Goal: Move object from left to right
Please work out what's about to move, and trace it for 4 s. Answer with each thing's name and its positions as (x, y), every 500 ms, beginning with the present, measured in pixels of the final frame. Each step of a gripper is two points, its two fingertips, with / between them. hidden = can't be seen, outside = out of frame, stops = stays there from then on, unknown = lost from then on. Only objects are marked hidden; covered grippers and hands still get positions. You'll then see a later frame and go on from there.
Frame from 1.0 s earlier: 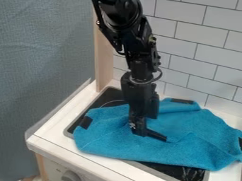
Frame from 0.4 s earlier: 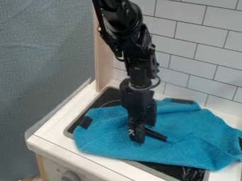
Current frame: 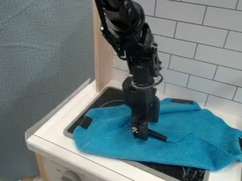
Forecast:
blue towel with black tabs: (160, 134) (160, 134) (160, 134) (160, 134) (160, 137) (158, 143) (158, 146) stops
black robot gripper: (142, 139)/(146, 130) (145, 135)/(149, 129) (148, 131)/(151, 127) (150, 129)/(152, 127) (149, 133)/(151, 130) outside outside outside outside

